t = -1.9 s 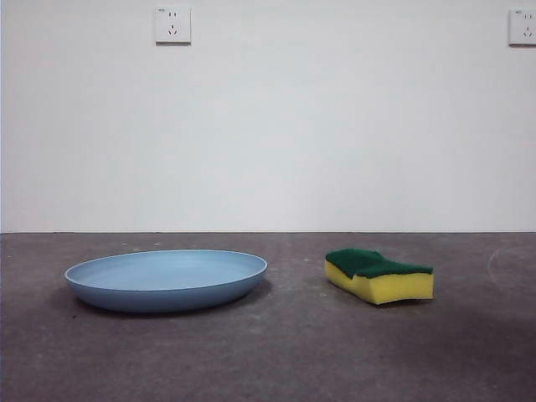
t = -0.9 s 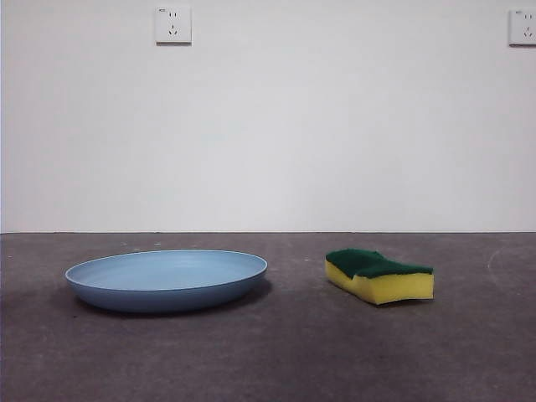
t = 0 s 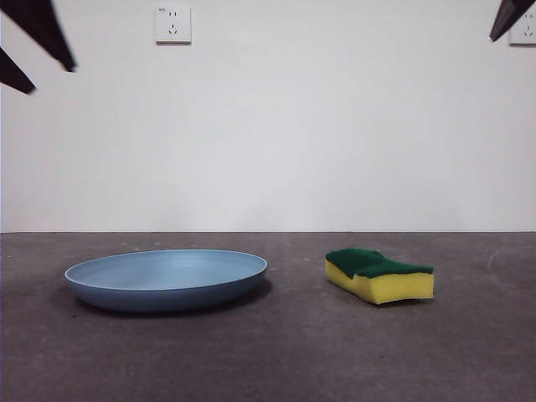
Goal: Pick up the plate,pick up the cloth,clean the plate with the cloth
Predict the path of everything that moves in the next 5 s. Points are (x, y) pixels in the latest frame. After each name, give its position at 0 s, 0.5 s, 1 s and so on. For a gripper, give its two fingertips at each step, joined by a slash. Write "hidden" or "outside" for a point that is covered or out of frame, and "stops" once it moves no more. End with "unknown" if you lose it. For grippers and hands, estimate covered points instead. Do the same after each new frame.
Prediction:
blue plate: (166, 281) (166, 281) (166, 281) (166, 281) (166, 282) (159, 225) (147, 173) (141, 163) (159, 166) (206, 178) (227, 169)
yellow and green sponge: (379, 276) (379, 276) (379, 276) (379, 276) (379, 276) (379, 276) (379, 276) (382, 273) (352, 219) (279, 109) (233, 150)
left gripper: (72, 69)/(32, 90) (108, 224)/(52, 242) (112, 266)/(58, 277) (104, 270)/(73, 272) (101, 275)/(88, 274) (93, 208)/(85, 206) (80, 149)/(73, 147) (75, 138)/(68, 136) (93, 142)/(85, 140) (137, 158)/(128, 157) (151, 145)/(142, 145)
right gripper: (491, 39)/(495, 40) (457, 28)/(533, 65) (460, 30)/(534, 67) (437, 23)/(512, 66) (427, 19)/(501, 65) (381, 113)/(449, 139) (345, 224)/(398, 227) (358, 274)/(384, 265) (338, 228)/(352, 215) (262, 120)/(278, 106) (222, 169)/(238, 153)

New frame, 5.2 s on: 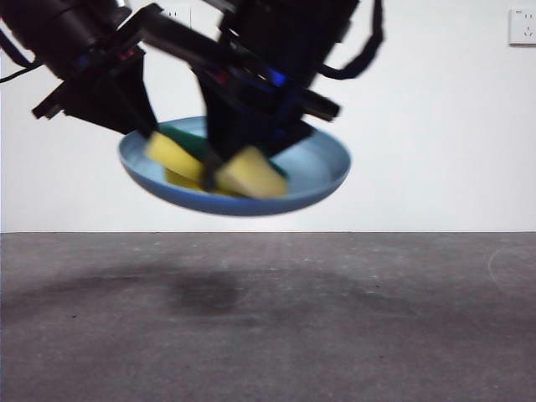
blue plate: (234, 166) (223, 165) (226, 158) (212, 171) (201, 167) (158, 221) (156, 279) stops
yellow and green sponge: (216, 165) (277, 147) (221, 135) (288, 167) (228, 134) (218, 125) (330, 26) (368, 95) (346, 247) (344, 271) (324, 273)
left gripper: (156, 140)/(147, 141) (147, 152)/(138, 151) (154, 144)/(146, 143) (137, 150)/(129, 149) (130, 152)/(121, 151) (97, 192)/(89, 191) (99, 264)/(89, 262) (132, 182)/(73, 190) (106, 52)/(46, 70) (86, 68)/(23, 91) (80, 73)/(16, 93)
right gripper: (208, 188)/(223, 170) (266, 159)/(279, 145) (207, 149)/(224, 135) (281, 181)/(293, 167) (215, 144)/(232, 132) (201, 136)/(219, 122) (312, 39)/(328, 23) (353, 110)/(367, 92) (334, 258)/(348, 243) (325, 283)/(356, 266) (284, 255)/(359, 257)

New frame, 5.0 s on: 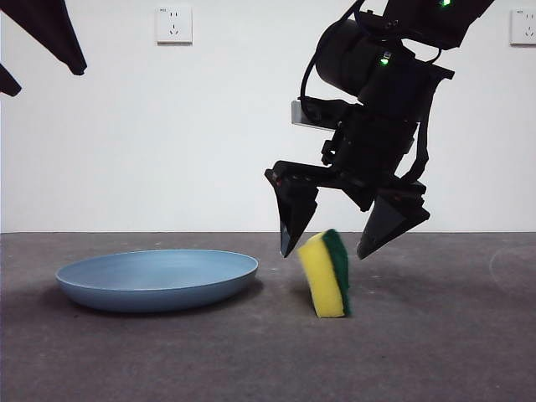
yellow and green sponge: (325, 273) (308, 272) (282, 280) stops
left gripper: (80, 73)/(16, 93) (74, 80)/(9, 100) (66, 83)/(8, 99) (61, 59)/(56, 63) (14, 110)/(11, 116) (8, 122)/(5, 128) outside outside outside outside outside
right gripper: (285, 255)/(360, 257) (257, 244)/(334, 263) (251, 166)/(329, 191) (328, 76)/(334, 80) (392, 115)/(396, 120) (395, 115)/(399, 120) (396, 116)/(399, 121) (396, 116)/(399, 121) (396, 116)/(399, 121) (457, 65)/(461, 71) outside

